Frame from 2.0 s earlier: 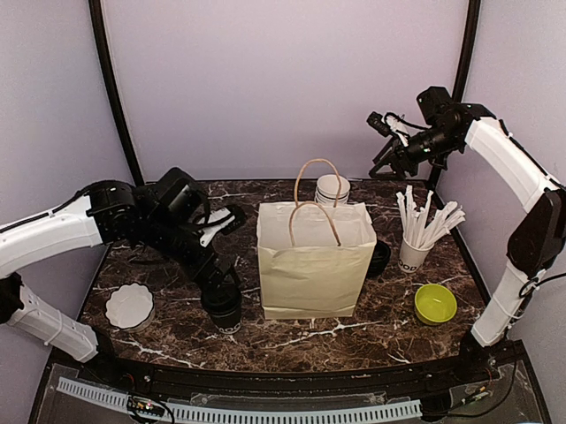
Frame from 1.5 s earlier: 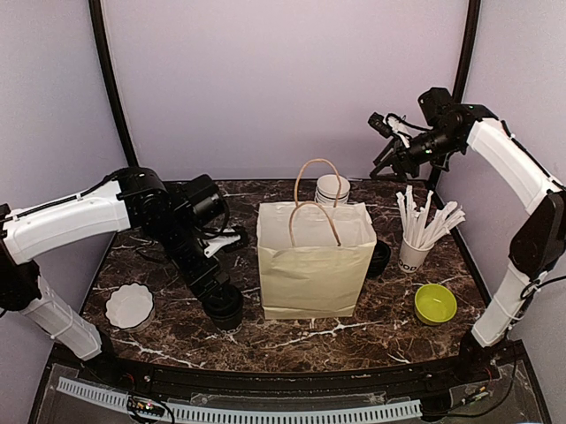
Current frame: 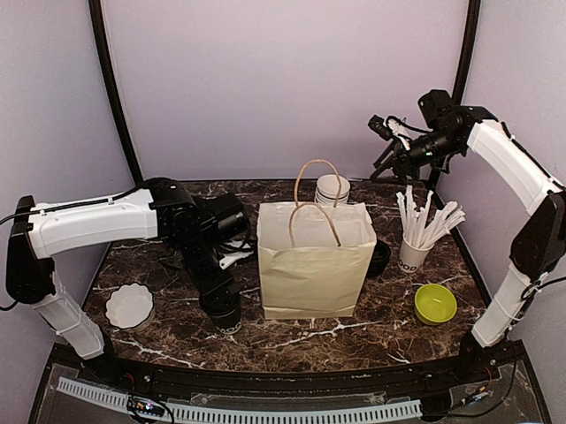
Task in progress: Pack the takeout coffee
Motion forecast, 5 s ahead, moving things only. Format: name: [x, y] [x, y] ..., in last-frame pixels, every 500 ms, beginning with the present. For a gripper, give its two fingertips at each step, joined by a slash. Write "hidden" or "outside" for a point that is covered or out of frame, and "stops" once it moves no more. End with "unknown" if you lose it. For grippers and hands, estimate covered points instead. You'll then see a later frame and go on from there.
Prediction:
cream paper bag with handles: [314, 258] [315, 258] [316, 259] [315, 259] [315, 259] [315, 259] [315, 259] [315, 259] [315, 259] [318, 262] [323, 269]
black lidded coffee cup: [223, 309] [223, 309] [223, 309] [224, 309] [225, 309] [225, 308] [221, 301] [215, 236] [228, 185] [279, 205] [300, 249]
robot's left gripper: [212, 285]/[230, 309] [216, 290]/[230, 309] [215, 282]/[235, 307] [210, 281]/[232, 309] [210, 289]/[229, 315] [211, 289]/[228, 314] [206, 285]/[223, 308] [187, 222]/[209, 243] [183, 161]/[207, 178] [247, 189]/[262, 217] [277, 229]/[291, 263]
robot's right gripper: [373, 179]/[377, 167] [373, 179]/[377, 166] [375, 178]/[379, 165] [375, 178]/[379, 165] [375, 178]/[379, 165] [375, 178]/[379, 165] [369, 166]/[372, 153] [351, 176]/[347, 157] [326, 180]/[326, 180] [324, 191]/[324, 190] [332, 202]/[332, 202]

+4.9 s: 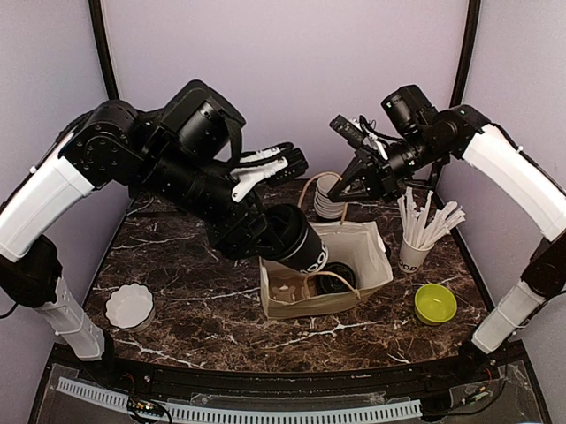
cream paper bag with handles: [323, 268] [324, 271] [323, 272] [323, 274] [324, 274] [324, 273] [325, 274] [324, 275] [323, 274] [322, 277] [321, 286]
black lidded coffee cup: [295, 240] [302, 265] [294, 272] [291, 275] [294, 278] [298, 281] [298, 279] [296, 273] [301, 269] [307, 273] [307, 282]
black lidded coffee cup: [335, 282] [336, 282] [336, 284] [337, 287] [337, 286] [336, 285] [336, 284] [336, 284] [336, 285] [336, 290] [336, 299]
robot's left gripper: [265, 216]/[279, 249] [286, 247]/[297, 286] [275, 248]/[285, 288] [273, 249]/[283, 288] [282, 259]/[290, 298] [283, 258]/[291, 297] [282, 255]/[292, 294] [279, 252]/[292, 289] [282, 248]/[295, 283] [296, 260]/[306, 295] [293, 264]/[302, 299]
robot's right gripper: [330, 198]/[330, 198] [334, 217]/[330, 212] [358, 172]/[353, 160] [345, 223]/[344, 213] [340, 233]/[339, 220] [372, 198]/[368, 185] [369, 252]/[363, 242] [354, 296]/[346, 284] [360, 325]/[346, 310] [362, 328]/[344, 309] [386, 227]/[373, 200]

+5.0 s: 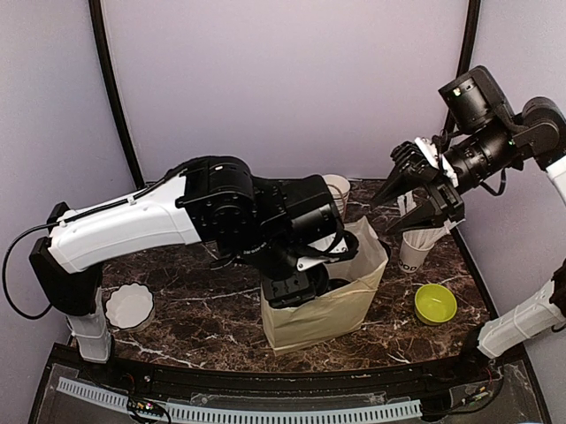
cream paper bag with handles: [320, 285] [335, 300] [333, 298] [324, 285] [313, 280] [309, 284] [309, 290] [304, 294] [303, 303] [295, 305] [290, 306]
black lidded coffee cup: [307, 281] [305, 295] [305, 295] [296, 294] [284, 295] [279, 296] hidden hidden hidden hidden hidden
black lidded coffee cup: [335, 299] [347, 315] [347, 313] [344, 300] [331, 289] [324, 293] [324, 295] [324, 296] [324, 298] [319, 302] [317, 305]
robot's left gripper: [293, 263]/[302, 299] [291, 272]/[299, 308] [291, 271]/[299, 308] [289, 270]/[297, 307] [276, 274]/[282, 310] [272, 277]/[276, 312] [273, 277]/[278, 314] [272, 276]/[276, 312] [275, 285]/[278, 320] [267, 284]/[270, 319] [265, 273]/[268, 307]
robot's right gripper: [385, 232]/[372, 205] [358, 202]/[351, 180] [377, 210]/[362, 185] [337, 224]/[334, 220] [317, 200]/[317, 200] [338, 226]/[324, 207] [326, 208]/[325, 196] [322, 249]/[321, 237] [320, 249]/[319, 236] [317, 257]/[317, 245] [316, 262]/[316, 249]

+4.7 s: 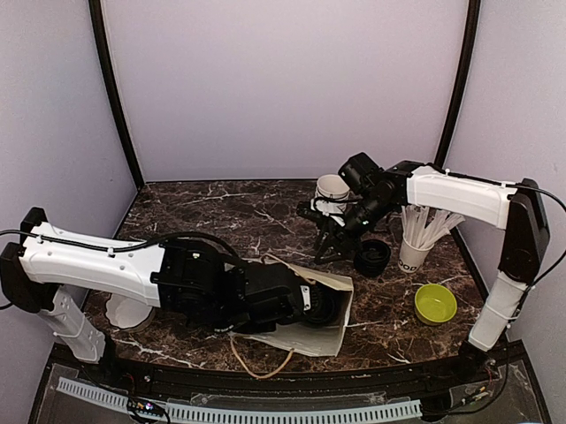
cream paper bag with handles: [292, 306] [289, 306] [287, 307] [287, 307] [287, 309] [286, 313] [284, 317] [281, 321] [277, 324] [281, 308] [290, 290]
black lidded coffee cup: [317, 304] [317, 306] [316, 308] [314, 309] [313, 311] [313, 313] [313, 315] [311, 318] [307, 323] [312, 313] [318, 301]
stack of paper cups: [331, 204] [331, 204] [331, 204] [331, 204] hidden hidden [331, 204] [331, 204] [331, 204] [349, 197] [349, 199]
robot's right gripper: [316, 262]/[316, 249] [316, 259]/[316, 246] [309, 229]/[312, 218] [297, 241]/[302, 230] [295, 261]/[300, 251] [291, 273]/[295, 266] [289, 277]/[293, 272] [287, 282]/[289, 278] [283, 286]/[287, 282] [301, 217]/[308, 210] [309, 184]/[312, 174]

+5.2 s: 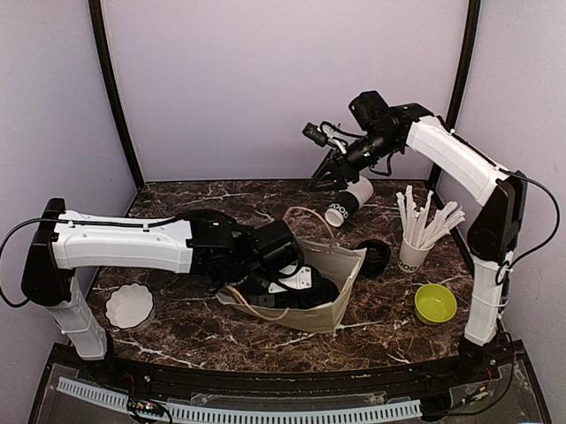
cream paper bag with handles: [294, 284] [299, 278] [303, 271] [304, 269] [296, 278] [296, 274] [296, 272] [295, 270] [272, 237] [260, 222] [259, 223]
black lidded coffee cup: [319, 296] hidden hidden [325, 285] [317, 299] hidden hidden hidden hidden hidden hidden
robot's left gripper: [272, 274]/[273, 305] [283, 264]/[285, 290] [281, 268]/[287, 292] [281, 266]/[290, 293] [283, 254]/[294, 291] [289, 209]/[304, 248] [272, 141]/[290, 178] [302, 189]/[303, 190] [263, 169]/[264, 170] [225, 152]/[236, 161] [198, 137]/[224, 156]
robot's right gripper: [312, 188]/[315, 179] [322, 184]/[325, 175] [329, 188]/[332, 177] [332, 184]/[334, 173] [335, 181]/[337, 169] [338, 181]/[341, 170] [356, 176]/[359, 165] [369, 172]/[374, 161] [383, 165]/[388, 156] [399, 169]/[405, 160] [429, 188]/[439, 181]

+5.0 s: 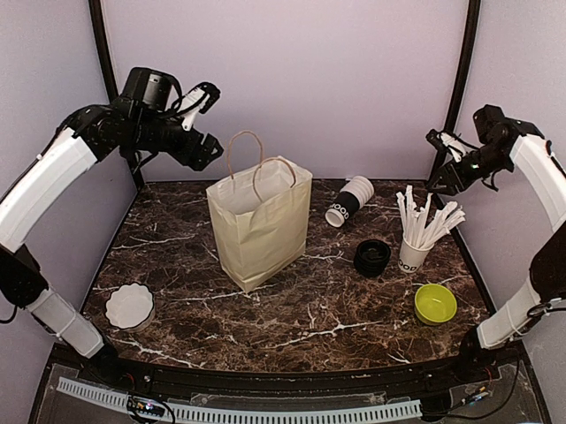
white wrapped straw: [421, 226] [421, 226] [421, 226] [434, 172] [411, 125] [329, 125] [266, 164] [249, 203] hidden hidden hidden
robot's left gripper: [194, 134]/[221, 152] [196, 132]/[224, 149] [197, 136]/[224, 153] [193, 130]/[220, 147] [192, 124]/[220, 139] [184, 132]/[212, 148] [171, 137]/[200, 153] [171, 144]/[200, 161] [172, 146]/[201, 163] [173, 131]/[204, 146] [178, 126]/[209, 140]
robot's right gripper: [429, 189]/[439, 182] [429, 194]/[436, 190] [426, 196]/[427, 196] [444, 138]/[444, 138] [434, 88]/[434, 88] [355, 83]/[355, 83] [285, 124]/[285, 124] [258, 164]/[258, 164] [295, 139]/[299, 136] [412, 152]/[419, 149] [431, 206]/[436, 198]

